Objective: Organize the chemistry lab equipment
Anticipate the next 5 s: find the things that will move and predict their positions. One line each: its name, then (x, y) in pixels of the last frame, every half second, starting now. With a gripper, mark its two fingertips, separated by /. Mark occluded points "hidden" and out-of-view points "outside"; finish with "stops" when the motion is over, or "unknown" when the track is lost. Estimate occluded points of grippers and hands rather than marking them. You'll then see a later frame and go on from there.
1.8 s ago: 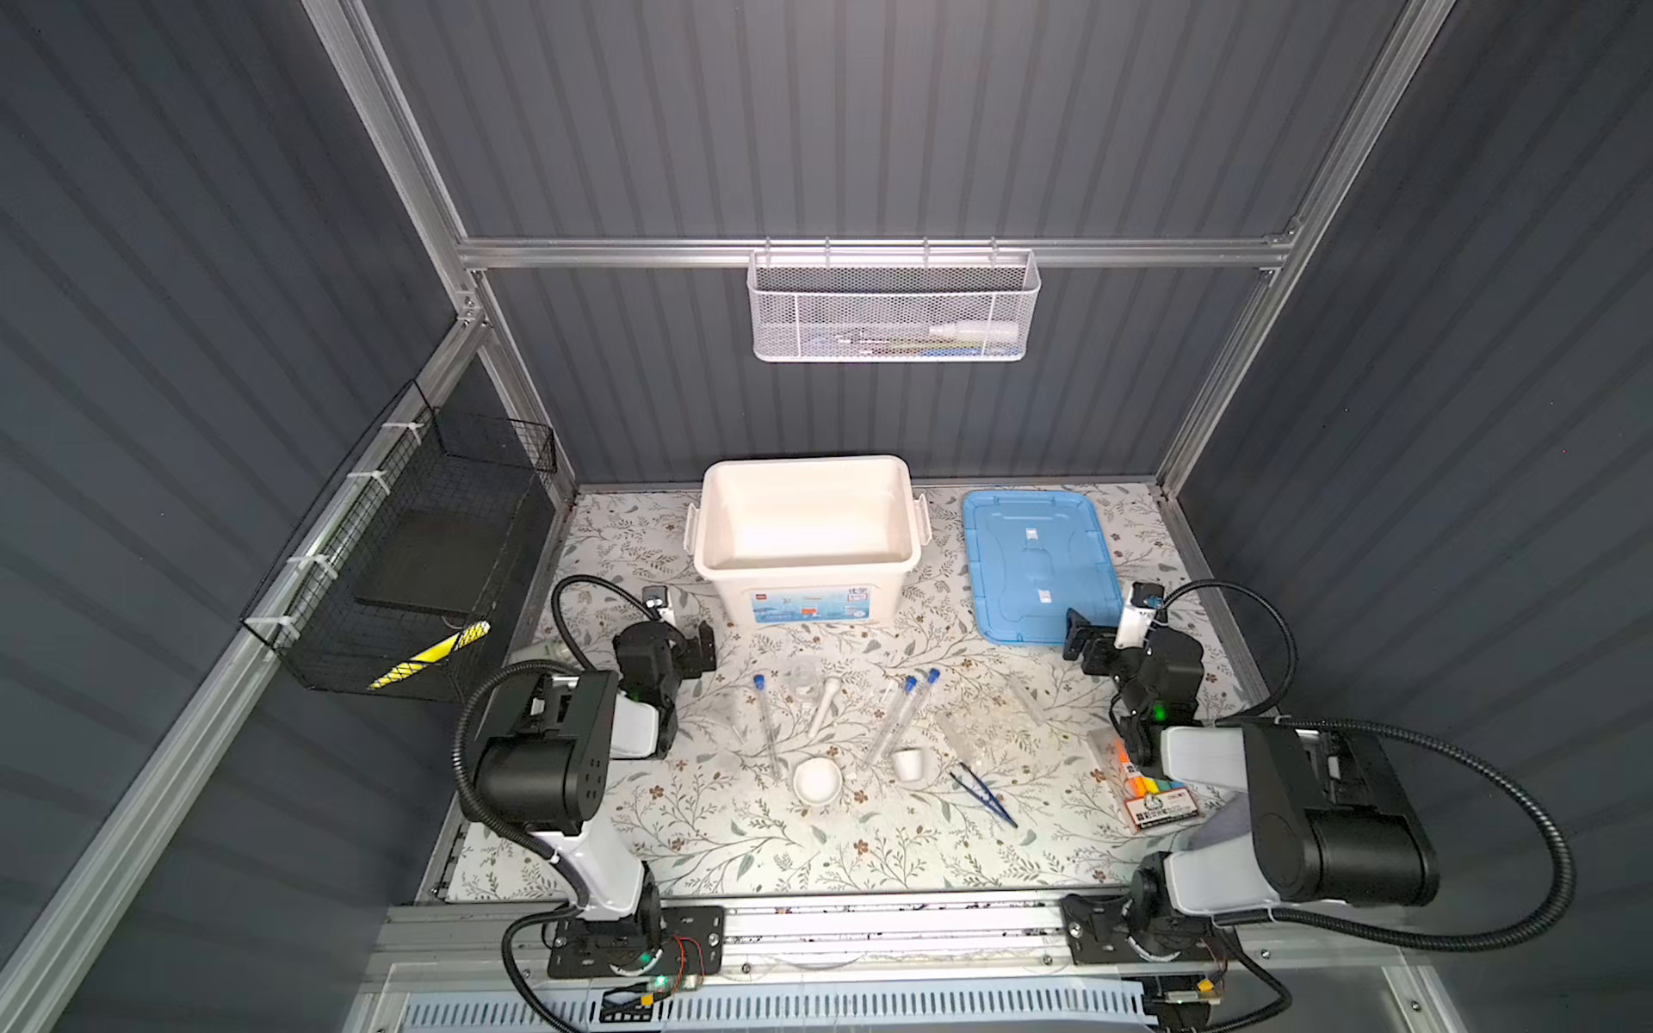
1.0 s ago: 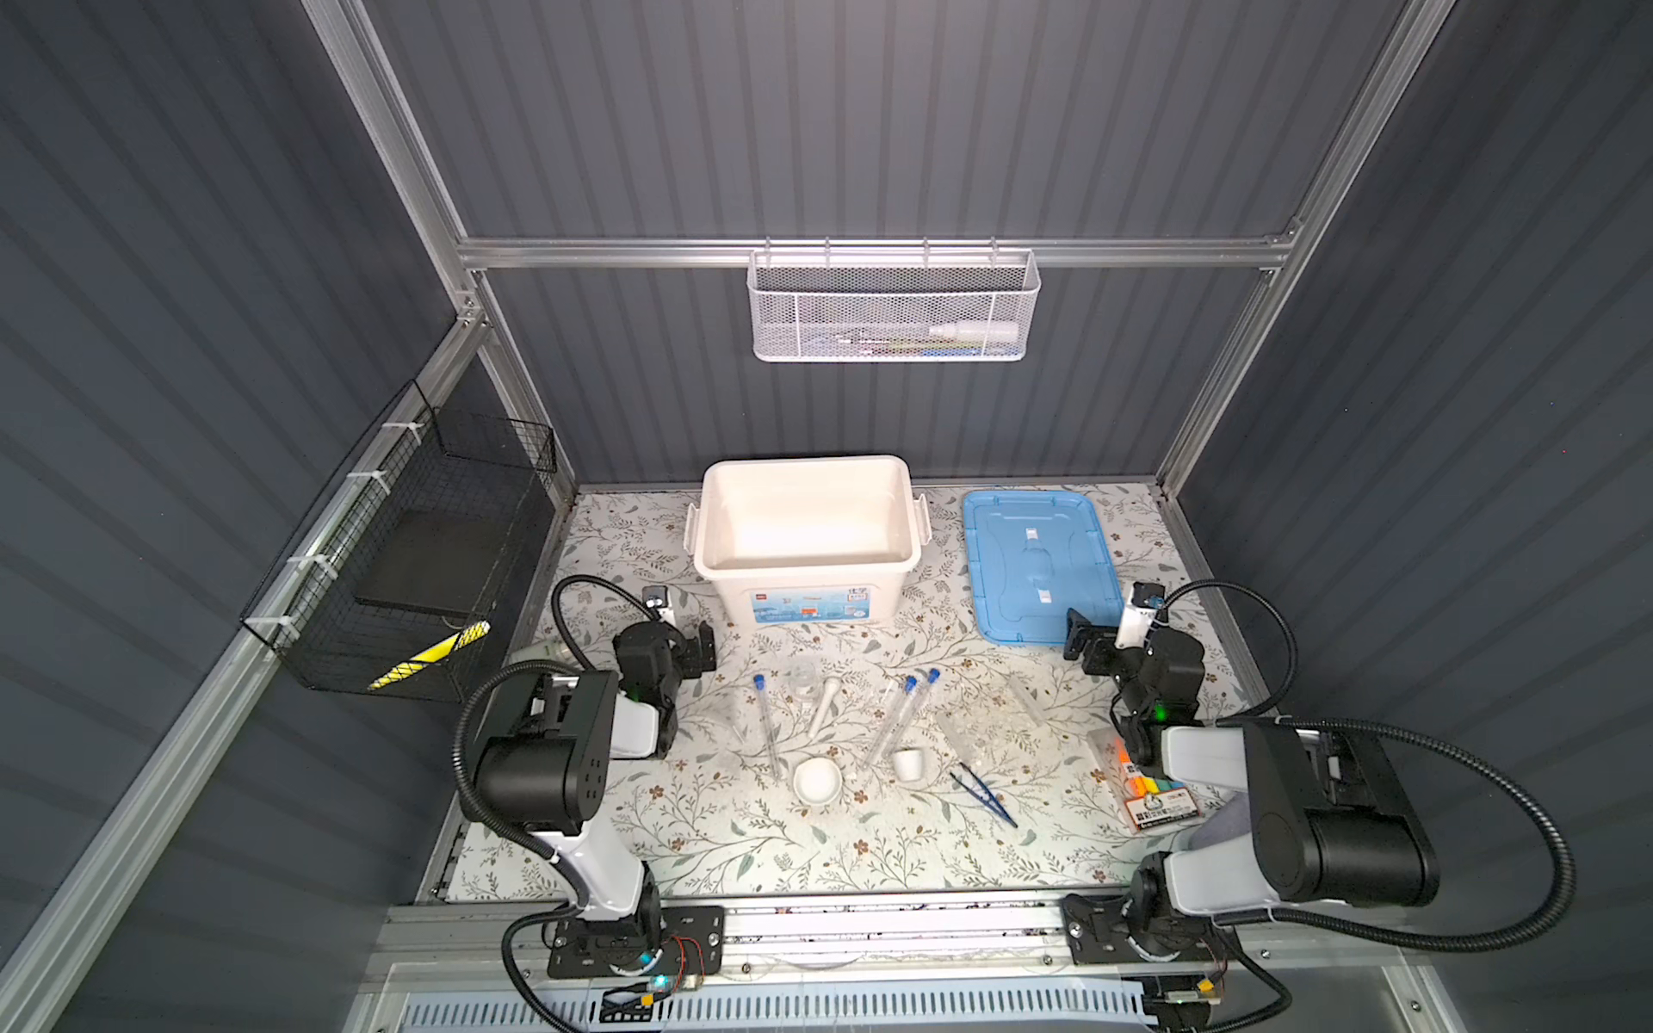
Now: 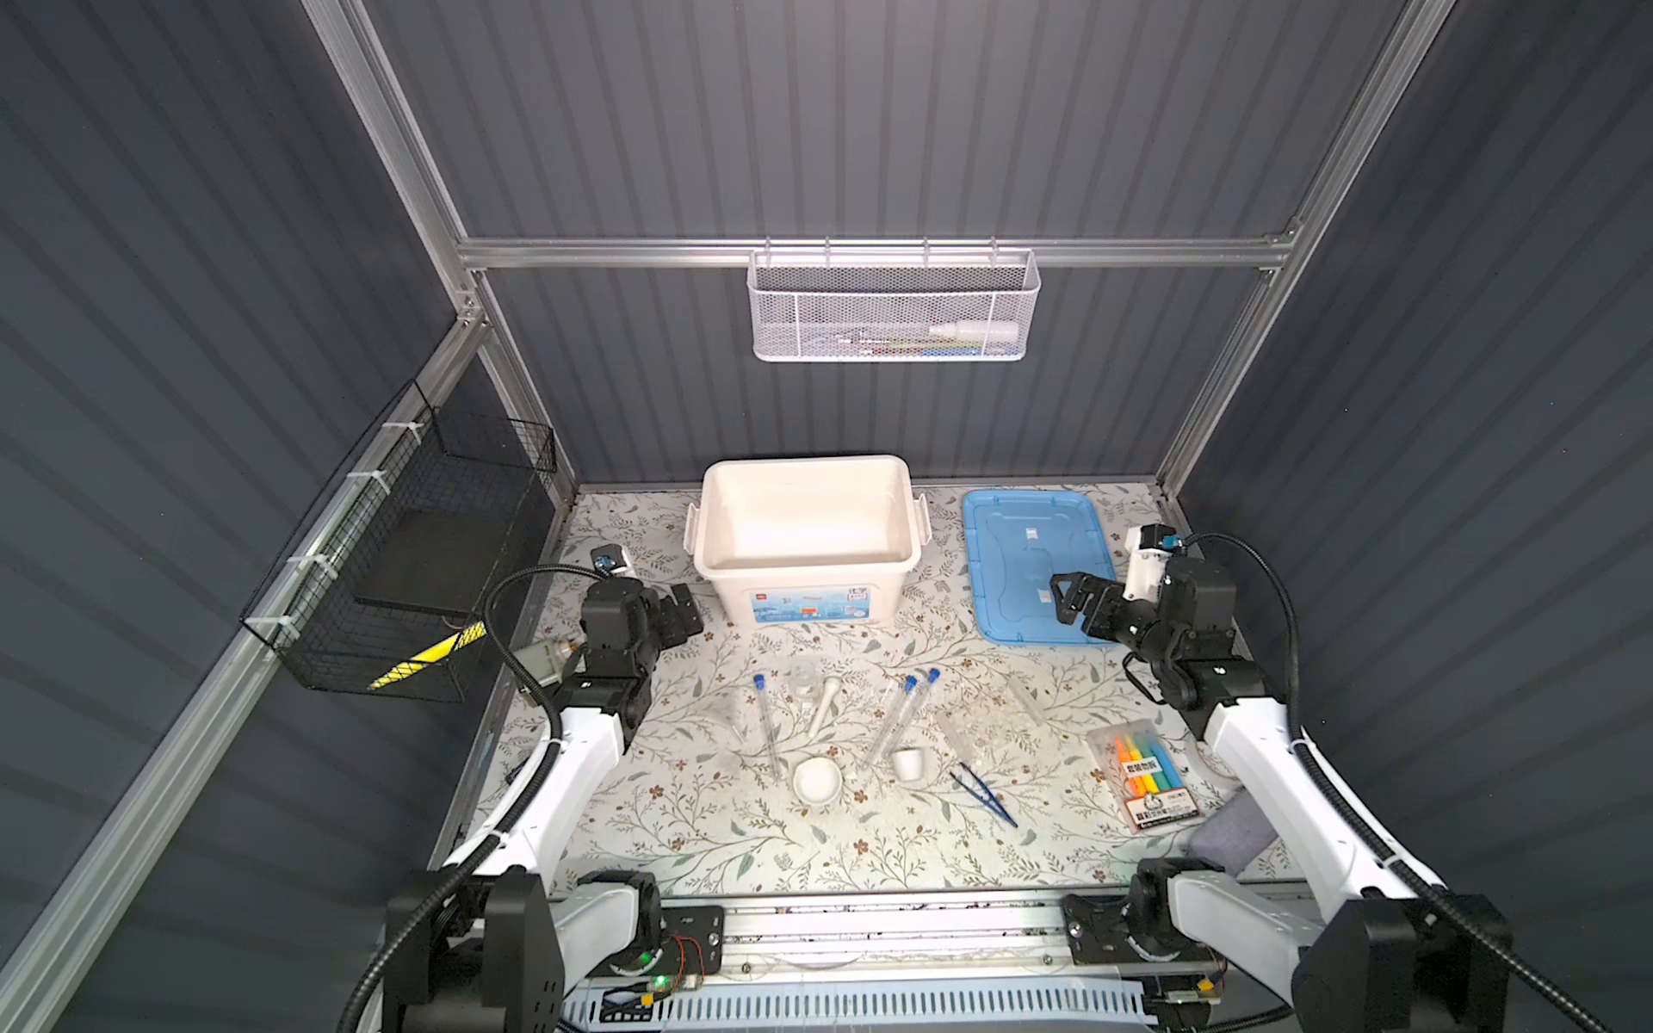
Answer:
robot's left gripper: (623, 610)/(685, 590) (651, 666)/(706, 647) (674, 698)/(725, 679) (729, 721)/(775, 708) (745, 741)/(781, 727) (754, 747)/(779, 736) (757, 746)/(778, 738) (764, 741)/(784, 735) (766, 742)/(783, 737) stops
robot's right gripper: (1056, 580)/(1110, 592) (1020, 609)/(1074, 614) (1012, 617)/(1057, 614) (1008, 627)/(1050, 621) (1008, 634)/(1051, 627) (1008, 641)/(1048, 640) (1011, 644)/(1051, 646) (1014, 646)/(1054, 652) (1015, 647)/(1055, 654) (1012, 645)/(1051, 653) (1003, 646)/(1041, 656)

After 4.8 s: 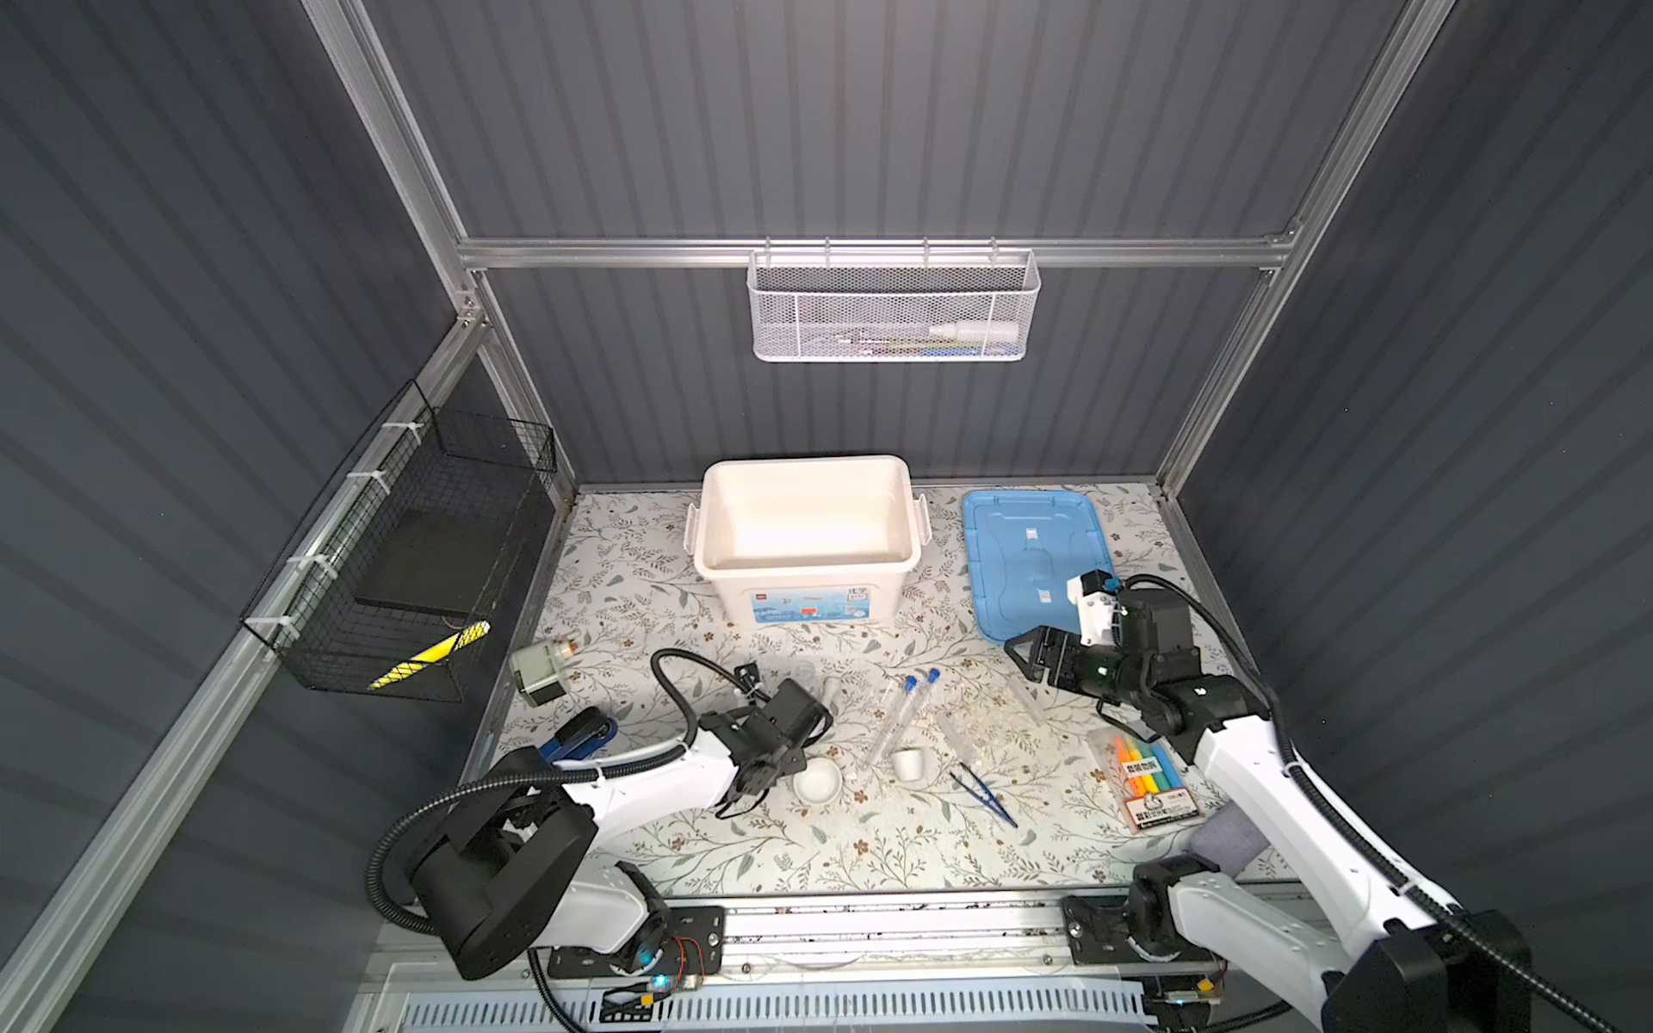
blue-capped test tube: hidden hidden hidden hidden (767, 672) (788, 657) (829, 652) (874, 660) (899, 664) stops
robot's left gripper: (766, 749)/(777, 746) (769, 749)/(777, 748) (762, 751)/(770, 750) (762, 731)/(770, 730) (766, 708)/(774, 707) (784, 693)/(792, 693) (822, 689)/(830, 691) (871, 698)/(878, 700) (888, 702)/(895, 705) stops
robot's right gripper: (1008, 646)/(1046, 655) (1001, 646)/(1039, 656) (997, 648)/(1035, 658) (990, 645)/(1028, 654) (980, 642)/(1015, 651) (964, 636)/(994, 646) (948, 632)/(972, 643) (936, 624)/(954, 637) (918, 632)/(931, 645) stops

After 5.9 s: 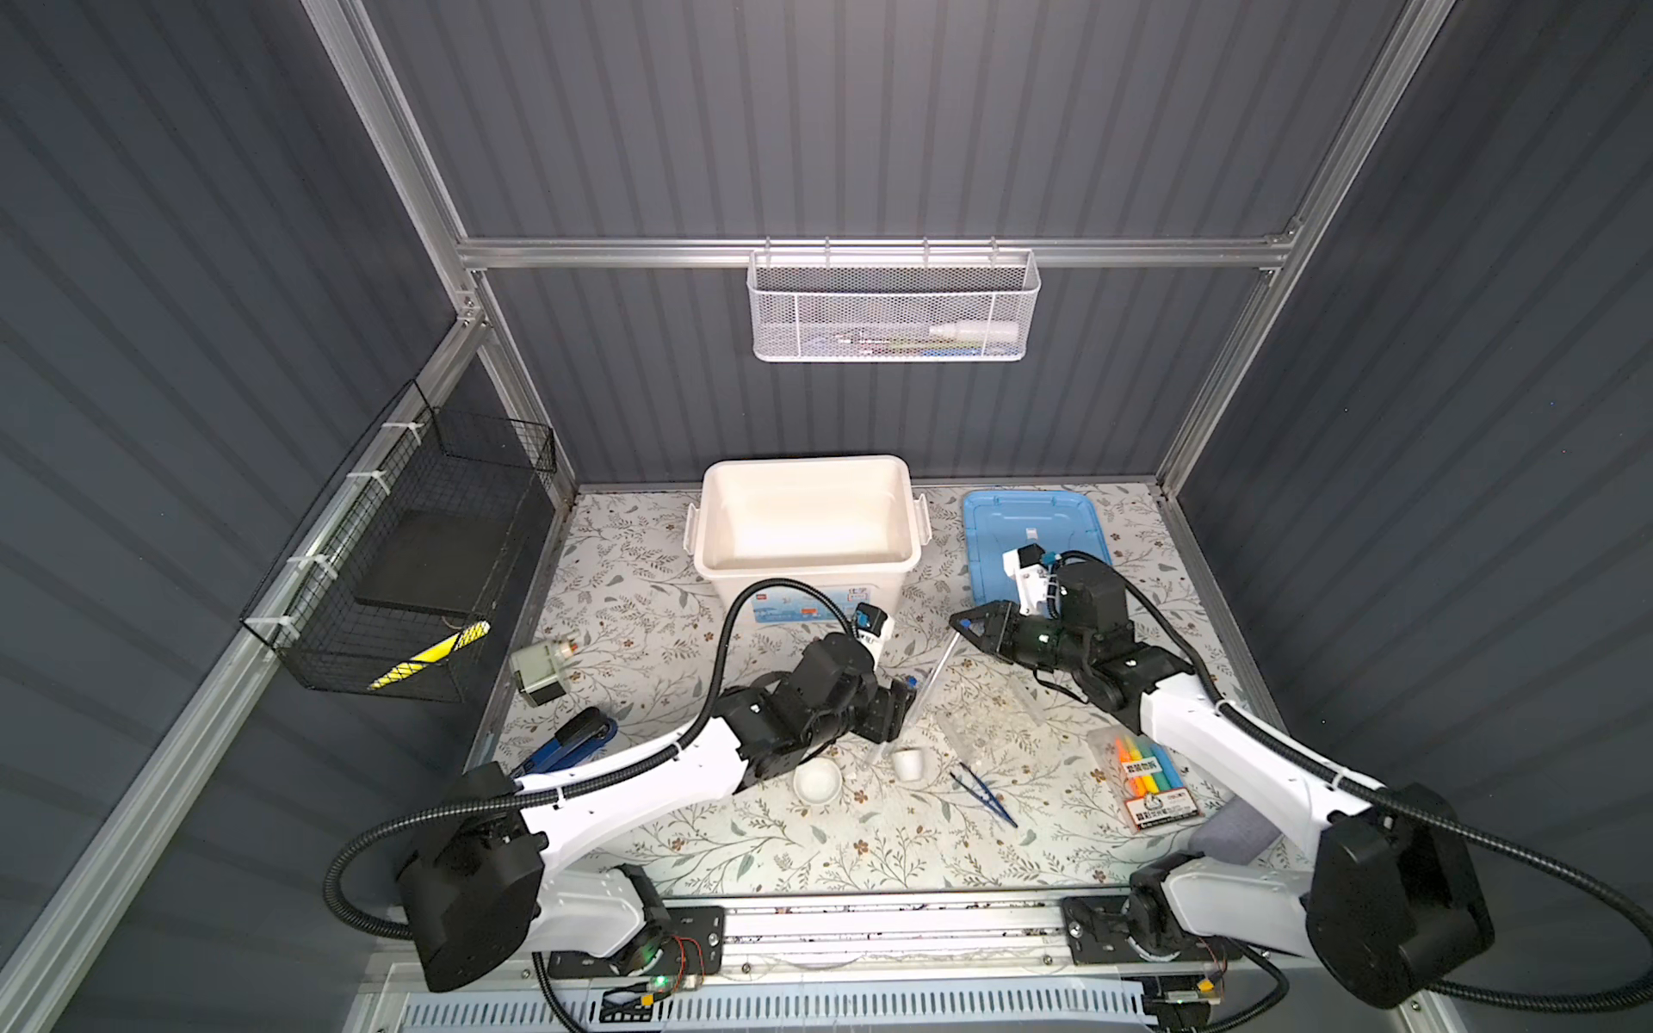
blue-capped test tube: (940, 659) (987, 665) (982, 674) (966, 677) (958, 677) (958, 679) (960, 685) stops
robot's left gripper: (873, 677)/(913, 693) (857, 676)/(906, 689) (852, 690)/(897, 702) (855, 695)/(896, 706) (856, 696)/(897, 707) (853, 701)/(893, 712) stops
robot's right gripper: (953, 621)/(958, 623) (999, 612)/(1006, 613) (975, 642)/(983, 639) (967, 636)/(975, 633) (957, 645)/(965, 641) (957, 647)/(965, 643) (957, 654)/(965, 651) (949, 666)/(960, 660) (954, 679)/(967, 672) (954, 682)/(973, 672) (949, 685)/(998, 664)

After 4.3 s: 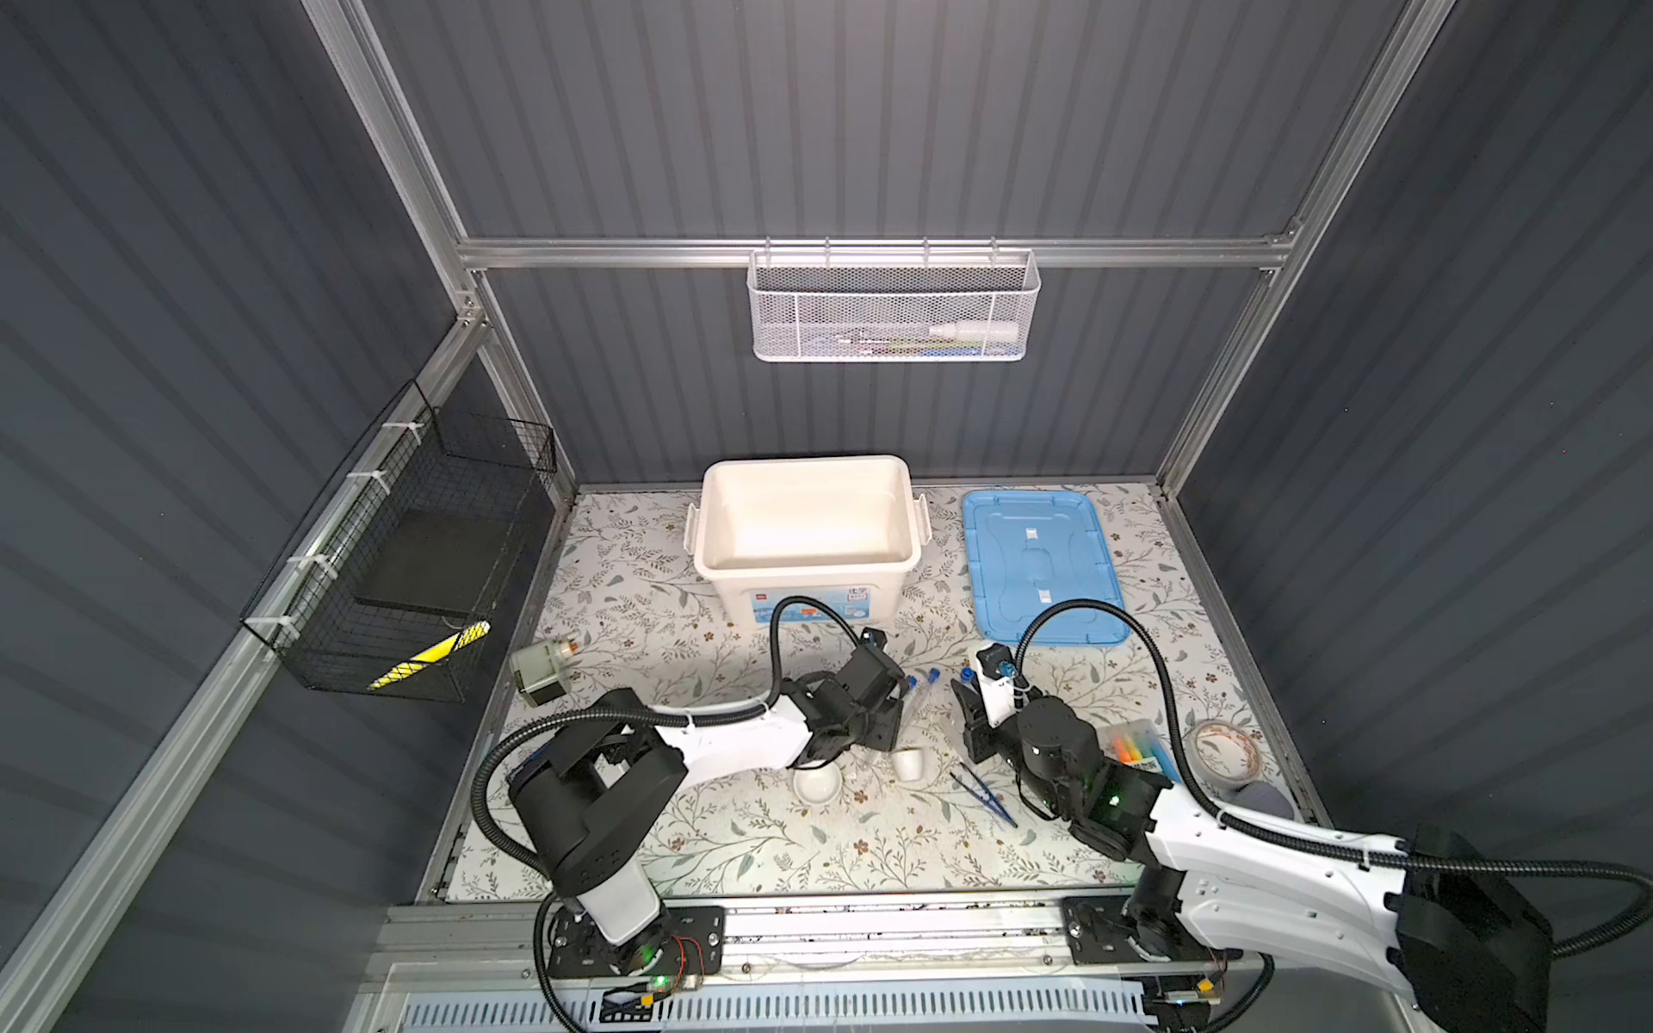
blue-capped test tube: (891, 718) (891, 718) (891, 718) (891, 718) (891, 718) (891, 716) (895, 705) (911, 677) (930, 660) (944, 647) (948, 646)
robot's left gripper: (858, 706)/(896, 716) (859, 711)/(896, 722) (866, 710)/(899, 722) (868, 714)/(893, 723) (873, 714)/(886, 719) (880, 716)/(888, 719) (886, 705)/(894, 708) (904, 677)/(911, 681) (927, 657)/(933, 662) (937, 660)/(943, 665) (940, 661)/(947, 666)
robot's right gripper: (954, 681)/(968, 674) (950, 685)/(987, 668) (952, 672)/(1014, 648) (962, 674)/(1024, 653) (992, 659)/(1054, 647) (1001, 656)/(1056, 651) (1011, 644)/(1059, 647) (994, 624)/(1023, 632) (980, 624)/(1000, 635) (970, 616)/(982, 626) (964, 612)/(971, 621)

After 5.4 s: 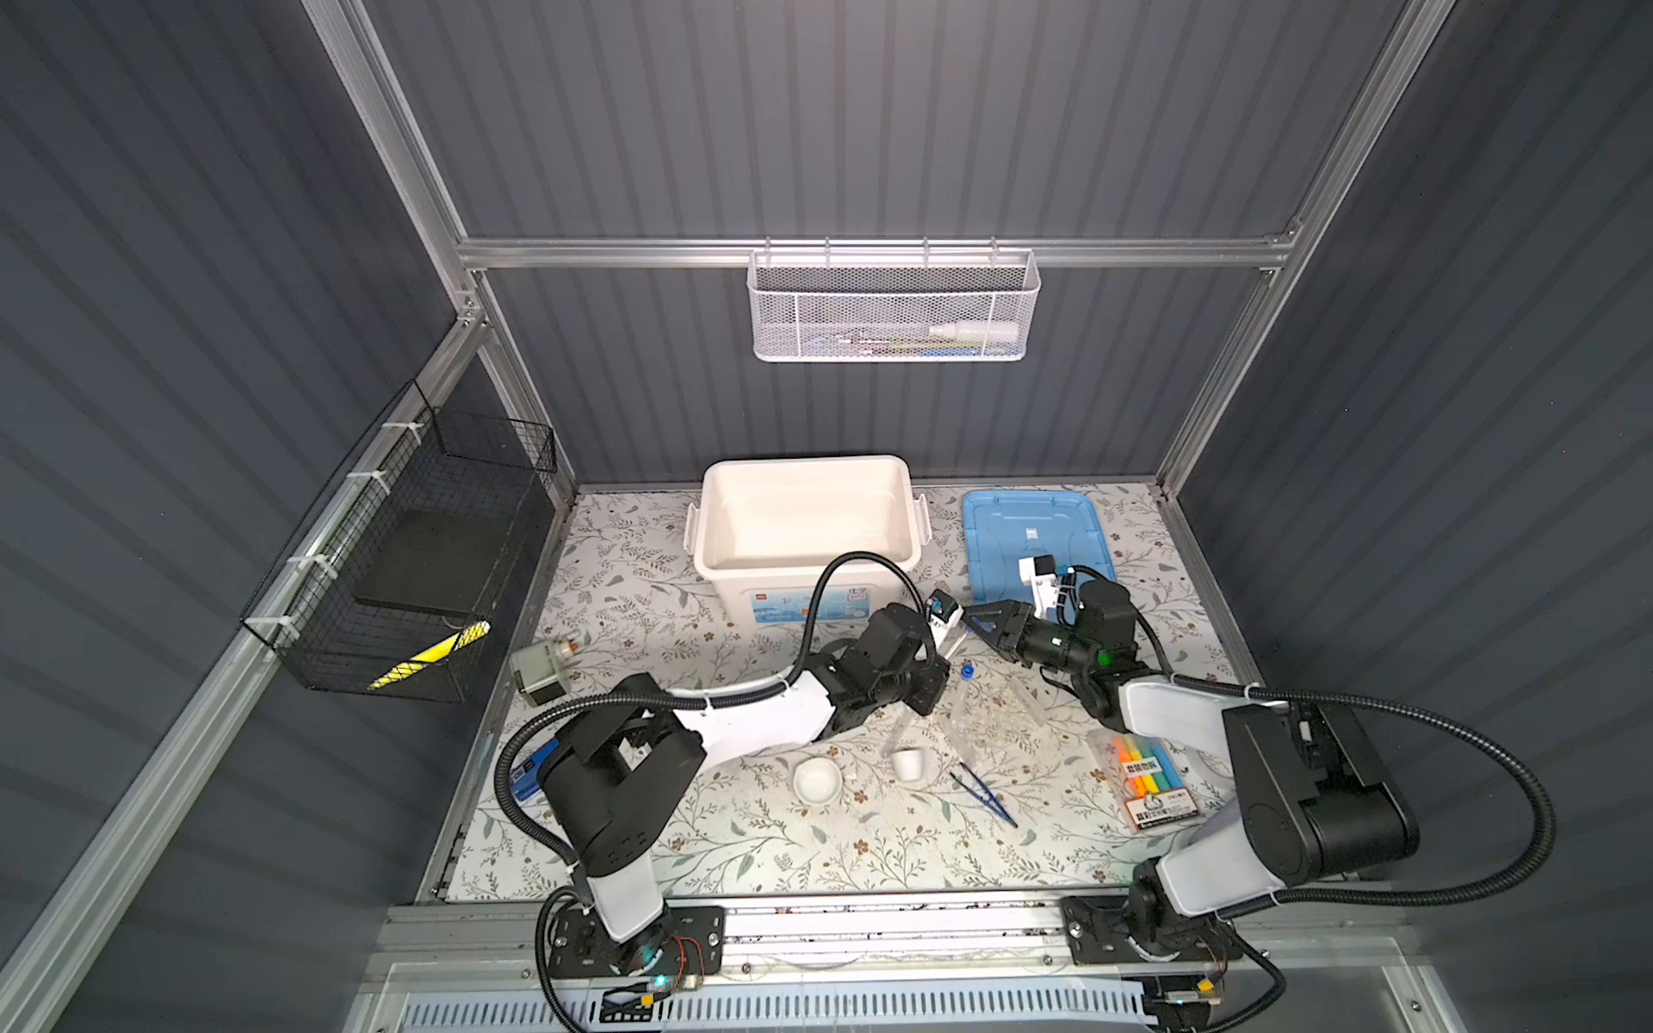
blue-capped test tube: (948, 646) (952, 644) (956, 643) (986, 636) (1002, 633) (1001, 650) (999, 666) (993, 669) (989, 677) stops
robot's left gripper: (941, 660)/(947, 665) (941, 659)/(948, 664) (930, 653)/(951, 668) (902, 652)/(932, 671) (893, 663)/(924, 681) (890, 671)/(921, 688) (889, 677)/(920, 694) (890, 678)/(921, 694) (890, 678)/(921, 694) (890, 686)/(920, 703) (892, 693)/(918, 707)
robot's right gripper: (960, 615)/(966, 621) (962, 616)/(965, 619) (970, 609)/(973, 612) (1000, 594)/(1005, 595) (1010, 597)/(1018, 596) (1004, 626)/(1012, 624) (999, 634)/(1007, 632) (992, 638)/(1001, 636) (986, 646)/(996, 642) stops

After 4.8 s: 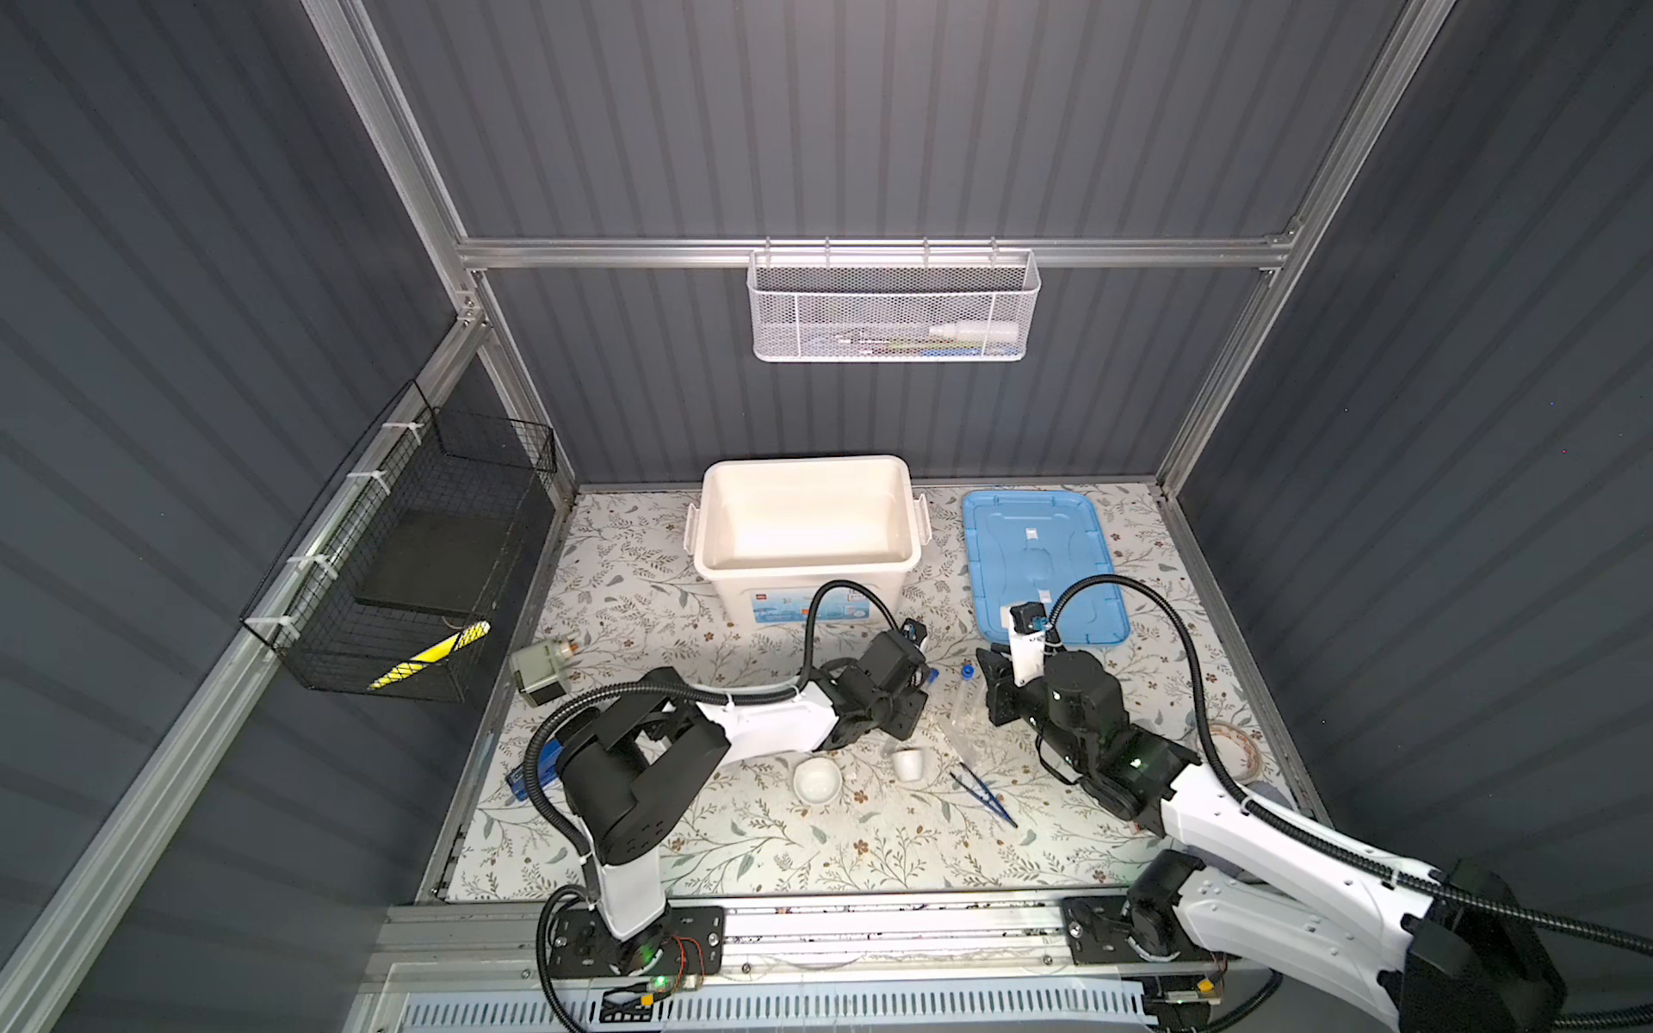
blue-capped test tube: (914, 708) (914, 708) hidden hidden (922, 695) (932, 684) (954, 667) (961, 663) stops
robot's left gripper: (891, 688)/(920, 704) (893, 698)/(916, 711) (896, 699)/(914, 709) (902, 699)/(909, 703) (909, 697)/(916, 701) (920, 685)/(927, 689) (943, 668)/(950, 673) stops
robot's right gripper: (979, 651)/(991, 647) (979, 649)/(1010, 640) (998, 640)/(1042, 634) (1013, 636)/(1061, 640) (1015, 631)/(1046, 645) (994, 631)/(1010, 649) (986, 627)/(997, 643) (985, 624)/(994, 638) (982, 628)/(990, 641) stops

